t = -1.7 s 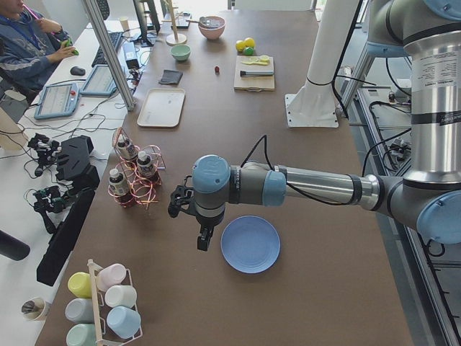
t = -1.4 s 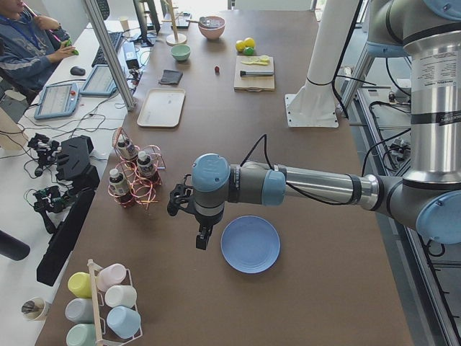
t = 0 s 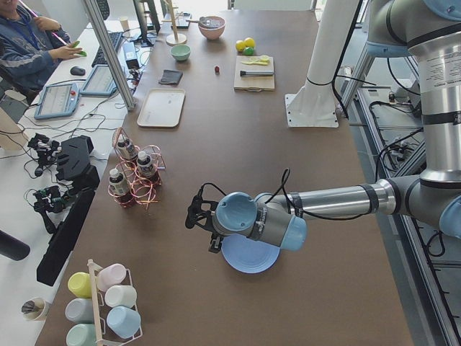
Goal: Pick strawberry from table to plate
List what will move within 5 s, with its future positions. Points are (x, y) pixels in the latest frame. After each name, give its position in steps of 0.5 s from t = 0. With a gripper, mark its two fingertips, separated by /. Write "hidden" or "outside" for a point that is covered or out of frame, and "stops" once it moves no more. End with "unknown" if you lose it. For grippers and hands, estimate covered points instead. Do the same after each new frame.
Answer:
blue plate: (250, 244) (250, 244) (250, 244) (250, 244) (250, 244) (249, 243) (237, 215) (226, 187) (221, 155) (216, 123) (214, 104)
robot's left gripper: (213, 242)/(221, 216) (221, 276)/(228, 249) (232, 290)/(238, 264) (239, 284)/(246, 260) (240, 279)/(247, 256) (242, 273)/(247, 255) (243, 250)/(243, 249) (219, 210)/(219, 209) (199, 159)/(199, 158) (205, 126)/(205, 126) (209, 118)/(210, 118)

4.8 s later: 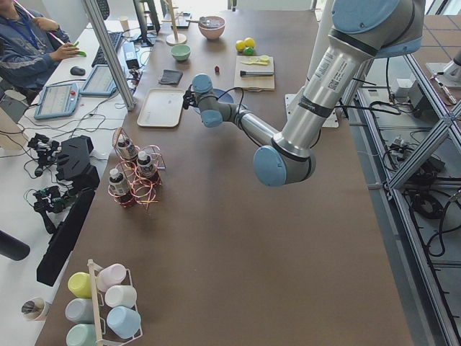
red strawberry: (217, 70) (217, 70) (217, 70) (217, 70) (217, 70) (217, 70) (217, 70) (217, 70) (216, 71) (214, 71) (212, 82)
robot's left gripper: (209, 119)/(209, 118) (212, 120)/(212, 119) (209, 123)/(211, 116) (192, 140)/(198, 124) (183, 174)/(192, 155) (194, 228)/(199, 204) (199, 249)/(202, 224) stops
robot's right gripper: (233, 11)/(231, 5) (233, 11)/(232, 6) (231, 11)/(229, 5) (223, 13)/(220, 6) (212, 33)/(211, 26) (210, 49)/(210, 42) (213, 68)/(213, 60) (216, 72)/(216, 65) (215, 73)/(215, 67) (212, 73)/(212, 70) (207, 83)/(208, 80)

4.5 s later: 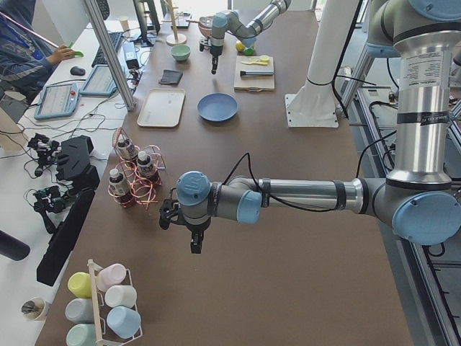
red strawberry: (214, 71) (212, 83) (210, 95) (217, 104) (218, 106) stops
robot's right gripper: (211, 74)/(212, 71) (206, 84)/(208, 82) (210, 99)/(212, 97) (215, 106)/(216, 103) (216, 109)/(218, 106) (212, 107)/(215, 100) (194, 81)/(197, 73) (193, 41)/(193, 33) (206, 19)/(205, 12) (219, 13)/(217, 7) (221, 12)/(221, 5)

